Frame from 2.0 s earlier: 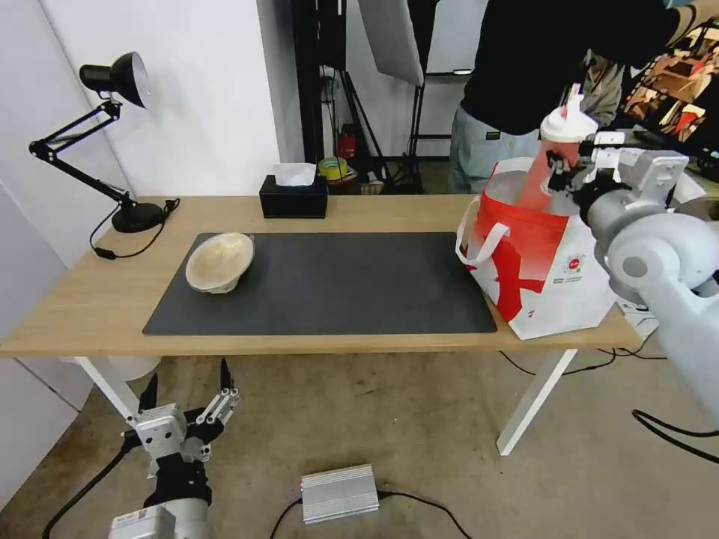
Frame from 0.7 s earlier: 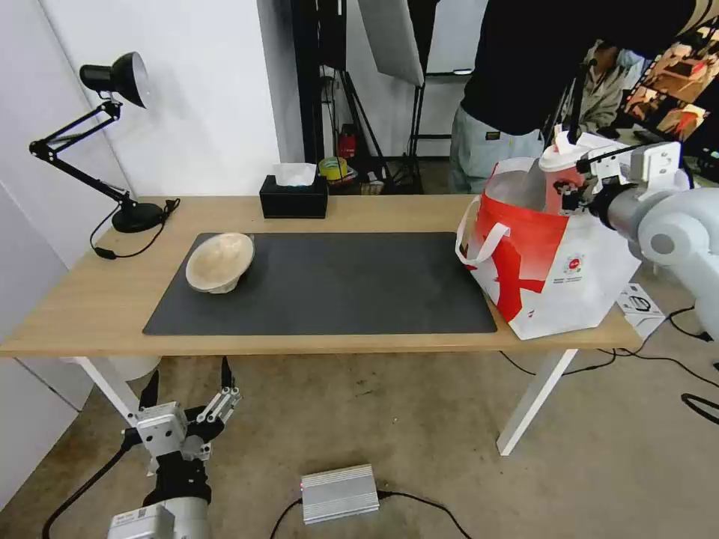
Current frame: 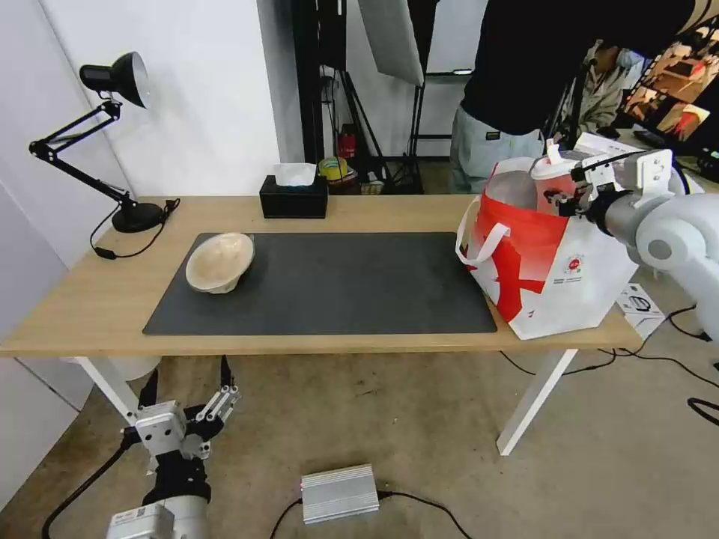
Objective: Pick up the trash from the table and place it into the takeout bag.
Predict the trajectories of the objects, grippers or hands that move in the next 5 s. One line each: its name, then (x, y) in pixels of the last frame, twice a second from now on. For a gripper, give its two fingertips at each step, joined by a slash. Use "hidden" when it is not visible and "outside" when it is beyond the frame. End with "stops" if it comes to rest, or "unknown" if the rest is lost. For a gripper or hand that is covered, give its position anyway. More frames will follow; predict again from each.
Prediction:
robot's left gripper: (155, 376)/(226, 359) (150, 375)/(222, 358) (151, 374)/(223, 357) (152, 374)/(224, 357) (152, 374)/(223, 357) (149, 374)/(221, 357) (145, 376)/(218, 357) (138, 376)/(213, 355) (139, 376)/(213, 356) (142, 376)/(216, 357) (145, 378)/(218, 358)
robot's right gripper: (559, 190)/(548, 193) (578, 185)/(535, 197) (584, 187)/(531, 204) (583, 183)/(530, 204) (581, 175)/(525, 193) (577, 153)/(515, 156) (581, 173)/(513, 170) (548, 256)/(479, 258) (530, 315)/(463, 316) (523, 347)/(459, 346) (515, 358)/(451, 359)

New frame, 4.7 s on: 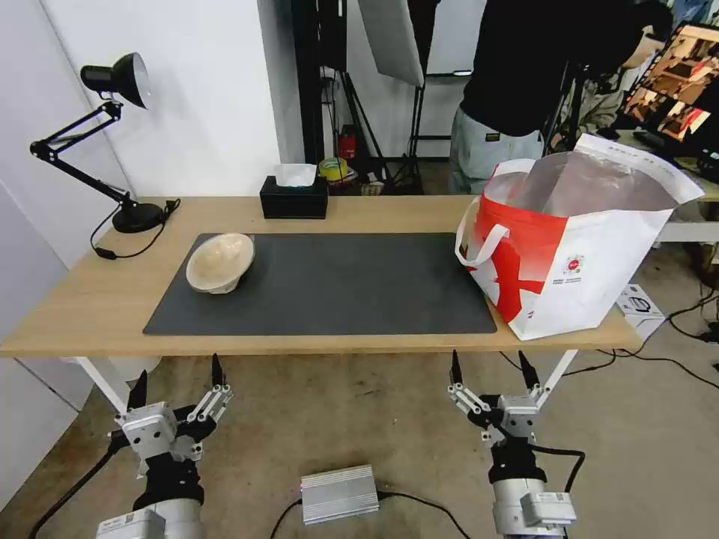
robot's left gripper: (144, 377)/(217, 358) (146, 378)/(218, 358) (147, 377)/(219, 358) (132, 366)/(193, 336) (156, 345)/(188, 303) (169, 326)/(188, 282) (162, 310)/(180, 268) (158, 321)/(176, 279) (173, 317)/(190, 275) (186, 315)/(203, 273) (204, 307)/(220, 265)

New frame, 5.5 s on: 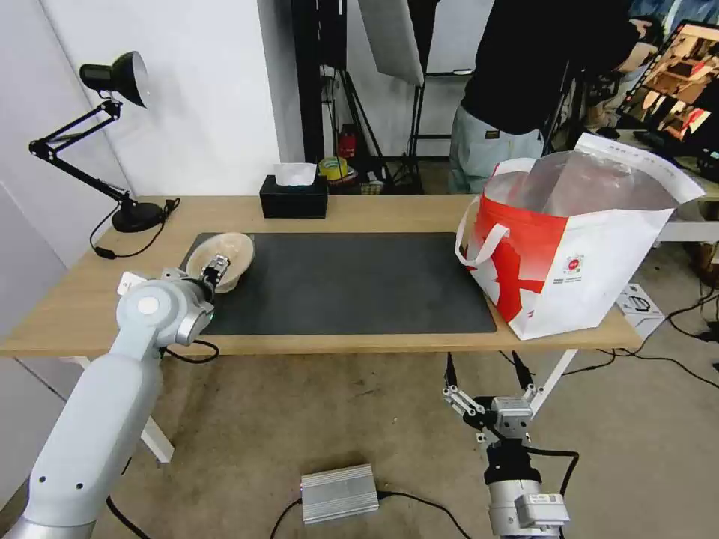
beige disposable bowl: (220, 263) (220, 263) (220, 263) (222, 261) (226, 257) (230, 253) (243, 232) (279, 175) (334, 125) (401, 114) (472, 102)
robot's left gripper: (212, 301)/(228, 260) (209, 298)/(224, 258) (211, 296)/(225, 256) (213, 294)/(227, 257) (217, 284)/(224, 267) (219, 273)/(219, 273) (227, 248)/(227, 248) (252, 189)/(252, 189) (320, 148)/(321, 148) (383, 122)/(383, 122) (442, 117)/(442, 117)

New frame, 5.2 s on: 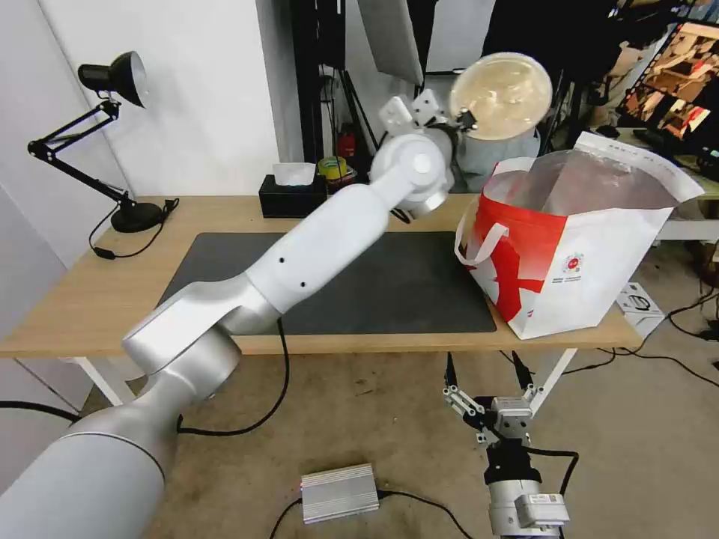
beige disposable bowl: (500, 97) (516, 119) (532, 141) (543, 164) (537, 181) (544, 179) hidden hidden hidden hidden hidden
robot's left gripper: (470, 118)/(470, 118) (503, 125)/(503, 124) (513, 153)/(513, 153) (508, 173)/(508, 173) (503, 185)/(503, 185) (508, 179)/(508, 179) (509, 169)/(537, 168) (498, 155)/(554, 152) (453, 103)/(513, 108) (326, 145)/(380, 153) (240, 215)/(297, 226)

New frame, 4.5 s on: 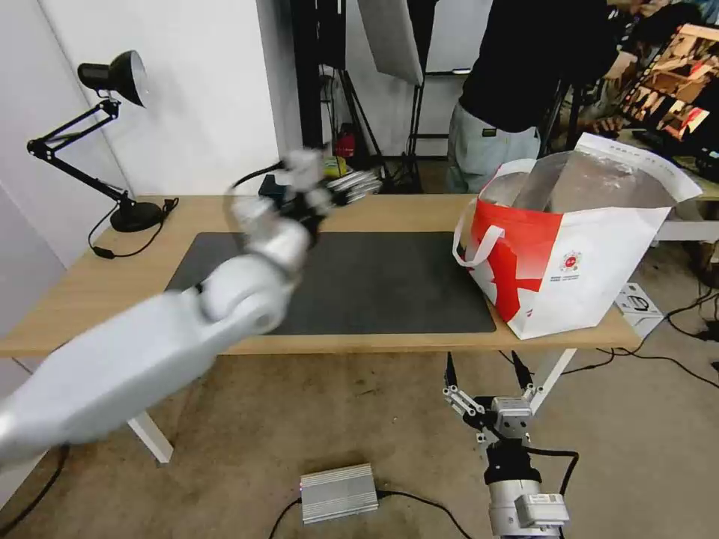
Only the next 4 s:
robot's left gripper: (326, 145)/(380, 153) (240, 215)/(297, 226) (214, 293)/(278, 304) (193, 338)/(264, 346) (215, 369)/(286, 376) (216, 373)/(287, 376) (210, 366)/(282, 367) stops

